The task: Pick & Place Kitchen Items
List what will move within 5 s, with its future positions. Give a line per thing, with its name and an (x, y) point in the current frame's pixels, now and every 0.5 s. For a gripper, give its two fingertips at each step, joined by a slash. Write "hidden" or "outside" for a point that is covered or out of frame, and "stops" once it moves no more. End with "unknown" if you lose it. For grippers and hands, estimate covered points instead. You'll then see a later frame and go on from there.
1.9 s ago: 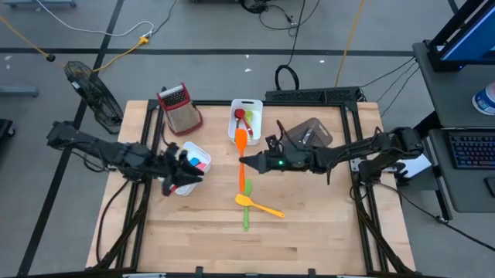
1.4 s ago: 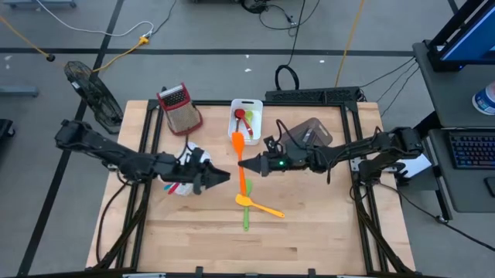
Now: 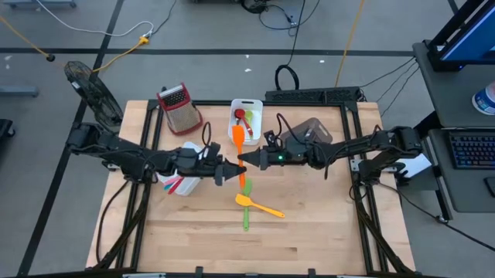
orange spoon: (240, 155) (227, 161) (196, 160) (180, 169) stops
robot's left gripper: (247, 169)/(247, 170) (240, 180)/(240, 180) (200, 172)/(201, 172) (172, 179)/(173, 179) (170, 181)/(171, 182) (171, 178)/(171, 178) (165, 173)/(169, 176) (164, 169)/(170, 174) (189, 149)/(193, 154) (184, 142)/(188, 148) (185, 144)/(188, 151)
robot's right gripper: (239, 156)/(239, 155) (239, 166)/(240, 165) (248, 187)/(249, 185) (248, 187)/(248, 184) (248, 187)/(248, 184) (248, 187)/(248, 184) (248, 187)/(248, 184) (250, 190)/(249, 187) (251, 200)/(249, 195) (259, 204)/(258, 201) (271, 207)/(270, 200)

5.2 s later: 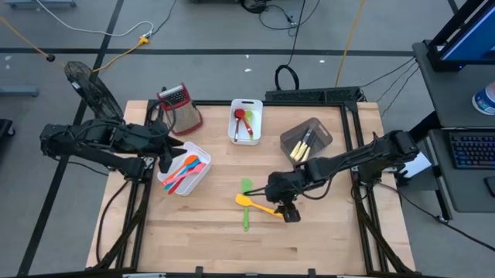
yellow spatula: (258, 205) (258, 205) (258, 205) (258, 206) (257, 208) (254, 202) (254, 186) (249, 172) (241, 159) (237, 152) (237, 155)
robot's left gripper: (185, 144)/(188, 151) (185, 144)/(188, 151) (185, 144)/(187, 151) (185, 145)/(187, 153) (185, 145)/(187, 153) (185, 145)/(187, 153) (185, 145)/(188, 152) (199, 156)/(200, 164) (234, 161)/(233, 170) (252, 163)/(252, 171) (252, 165)/(253, 166)
robot's right gripper: (275, 213)/(272, 203) (274, 218)/(273, 207) (271, 220)/(272, 210) (262, 214)/(263, 205) (258, 205)/(260, 197) (259, 200)/(259, 199) (252, 190)/(252, 190) (240, 156)/(240, 156) (236, 149)/(236, 149) (236, 153)/(236, 153) (236, 154)/(236, 154)

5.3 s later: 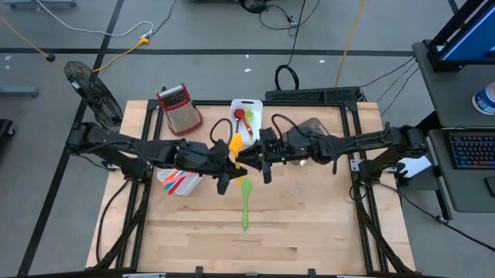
yellow spatula: (237, 157) (210, 166) (192, 173) (186, 173) (180, 174) stops
robot's left gripper: (248, 171)/(248, 171) (219, 180)/(219, 181) (179, 187)/(180, 188) (174, 183)/(174, 184) (170, 184)/(170, 185) (165, 185)/(166, 186) (163, 182)/(167, 186) (168, 176)/(175, 181) (196, 153)/(200, 158) (193, 150)/(196, 156) (193, 153)/(196, 161)
robot's right gripper: (237, 159)/(236, 156) (247, 179)/(247, 173) (248, 182)/(247, 175) (248, 182)/(247, 175) (248, 182)/(247, 175) (248, 182)/(247, 175) (248, 182)/(247, 175) (249, 183)/(249, 176) (249, 187)/(248, 180) (246, 184)/(248, 178) (238, 186)/(242, 183)

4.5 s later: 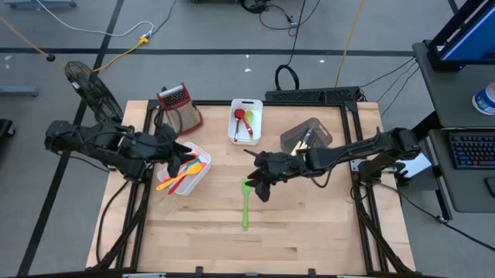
robot's left gripper: (193, 150)/(196, 156) (193, 153)/(196, 161) (193, 155)/(195, 163) (193, 157)/(194, 165) (193, 156)/(194, 165) (193, 156)/(194, 165) (193, 156)/(194, 165) (193, 156)/(194, 165) (197, 172)/(198, 181) (228, 187)/(233, 194) (237, 199)/(244, 201)
robot's right gripper: (246, 184)/(248, 178) (238, 186)/(242, 183) (239, 194)/(244, 193) (243, 200)/(248, 198) (241, 205)/(246, 205) (252, 204)/(256, 203) (256, 203)/(256, 202) (260, 202)/(260, 202) (255, 182)/(255, 182) (270, 161)/(270, 161) (290, 164)/(290, 164)

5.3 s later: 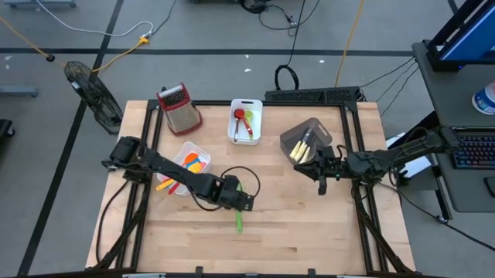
green spatula: (237, 205) (237, 205) (237, 205) (237, 205) (237, 205) (237, 205) (237, 205) (237, 205) (236, 204) (223, 188) (195, 176)
robot's left gripper: (237, 202)/(245, 204) (234, 191)/(243, 192) (234, 189)/(242, 190) (232, 188)/(245, 189) (230, 187)/(248, 189) (229, 189)/(247, 190) (228, 192)/(241, 192) (230, 190)/(237, 190) (237, 191)/(238, 191) (229, 172)/(229, 172) (185, 161)/(186, 161)

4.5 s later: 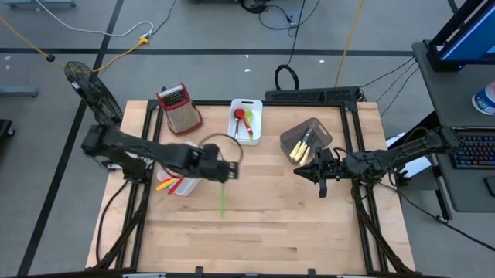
green spatula: (223, 188) (195, 176) (182, 171) (180, 171) (179, 171) (180, 172) (182, 172) stops
robot's left gripper: (229, 172)/(229, 172) (185, 161)/(186, 161) (186, 161)/(187, 161) (185, 162)/(186, 162) (185, 164)/(185, 164) (185, 165)/(186, 165) (185, 165)/(187, 167) (185, 165)/(187, 167) (182, 162)/(188, 168) (174, 160)/(181, 168) (180, 150)/(190, 156)

